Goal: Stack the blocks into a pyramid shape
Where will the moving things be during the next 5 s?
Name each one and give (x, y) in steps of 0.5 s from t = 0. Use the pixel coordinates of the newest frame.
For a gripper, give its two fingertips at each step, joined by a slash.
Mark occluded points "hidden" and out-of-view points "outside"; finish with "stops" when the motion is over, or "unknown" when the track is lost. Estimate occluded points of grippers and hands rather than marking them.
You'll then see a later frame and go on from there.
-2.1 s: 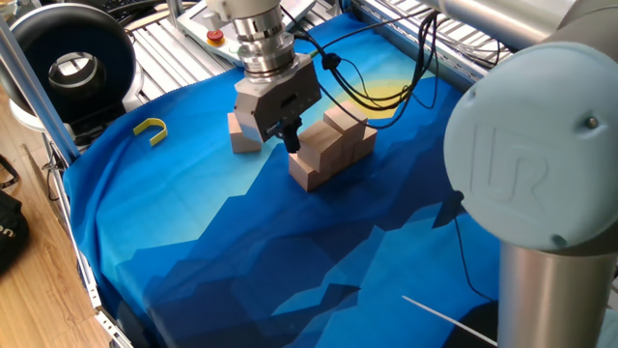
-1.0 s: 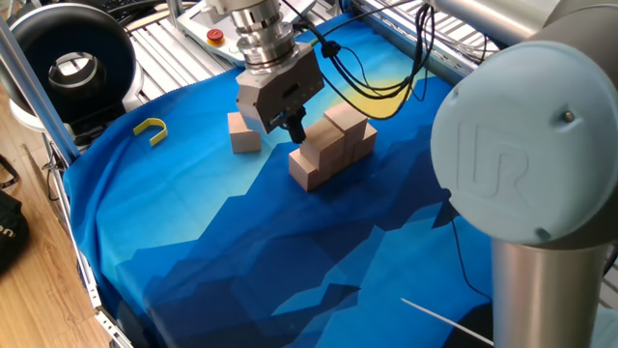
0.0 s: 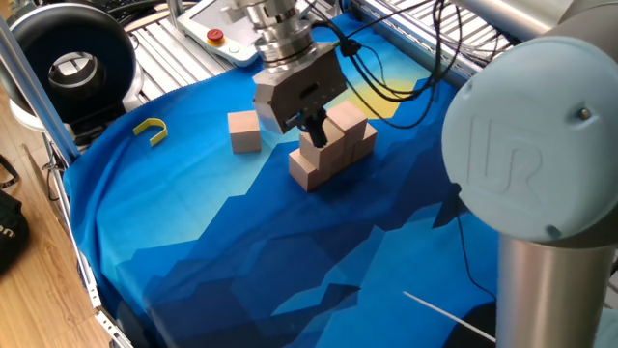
gripper: (323, 143)/(325, 141) (336, 137)/(339, 135) (343, 136)/(346, 133) (346, 135)/(348, 133) (346, 141)/(349, 139) (339, 149)/(341, 147) (334, 151)/(337, 149) stops

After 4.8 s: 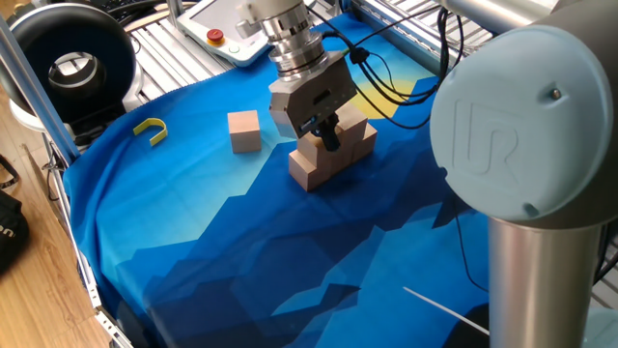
gripper: (334, 147)/(337, 145) (334, 148)/(337, 145) (330, 155)/(333, 153) (300, 150)/(303, 149) (291, 144)/(295, 143) (296, 143)/(299, 141) stops

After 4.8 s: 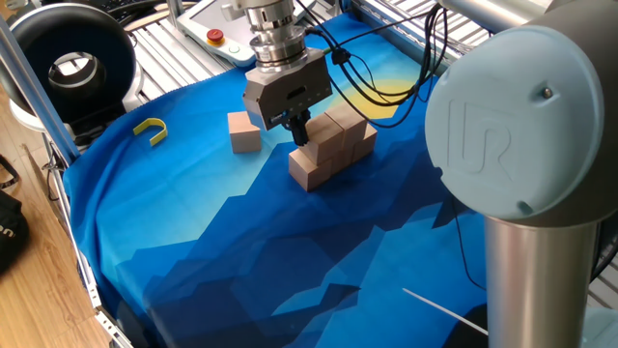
gripper: (302, 142)/(304, 140) (299, 143)/(302, 141) (296, 146)/(300, 144) (291, 136)/(294, 134) (251, 95)/(254, 94) (238, 61)/(241, 59) (237, 51)/(240, 49) (239, 60)/(241, 58) (241, 68)/(244, 67) (229, 52)/(232, 51) (223, 46)/(226, 45)

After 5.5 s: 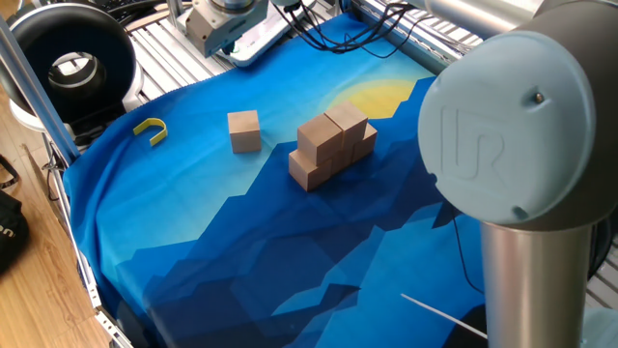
wooden cube: (244, 131) (244, 131) (244, 131) (244, 131) (244, 131) (244, 131) (244, 131) (244, 131) (245, 133) (248, 147) (248, 147)
gripper: (226, 48)/(229, 47) (237, 59)/(240, 57) (252, 76)/(255, 74) (265, 97)/(268, 94) (259, 100)/(261, 98) (249, 97)/(251, 95) (244, 101)/(246, 99) (243, 102)/(245, 99) (241, 109)/(243, 107) (248, 123)/(250, 121) (248, 126)/(250, 124)

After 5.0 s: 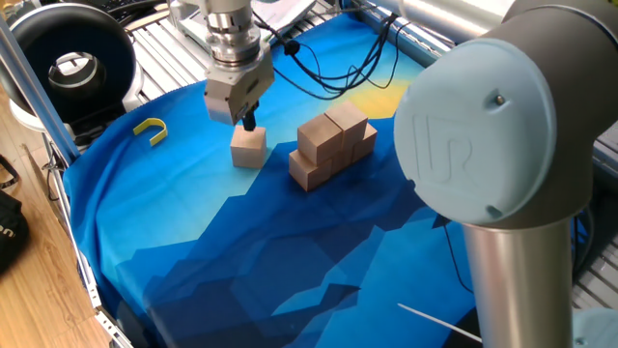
wooden cube: (248, 147) (248, 147) (248, 147) (251, 156) (253, 161) (253, 161) (253, 161) (253, 161) (253, 161) (253, 161) (250, 165)
gripper: (248, 126)/(250, 124) (245, 110)/(247, 108) (241, 117)/(242, 115) (244, 136)/(246, 134) (250, 139)/(252, 137) (253, 120)/(255, 118) (265, 110)/(267, 108) (273, 123)/(275, 121) (277, 129)/(279, 127) (270, 131)/(272, 128) (265, 137)/(267, 135)

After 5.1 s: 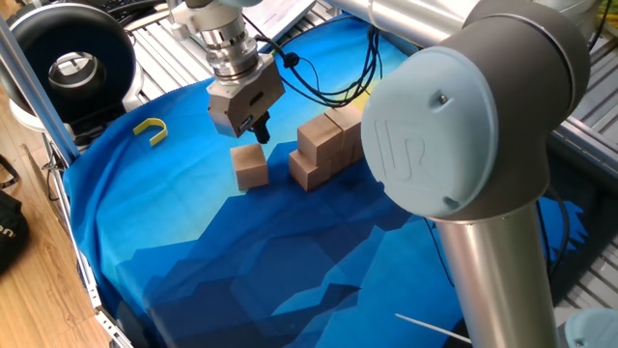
gripper: (264, 139)/(266, 137) (257, 145)/(259, 143) (248, 149)/(250, 147) (247, 147)/(250, 145) (253, 144)/(255, 142) (251, 149)/(253, 147) (249, 149)/(251, 147) (241, 154)/(244, 153) (253, 136)/(256, 134) (267, 126)/(269, 124) (262, 139)/(265, 137)

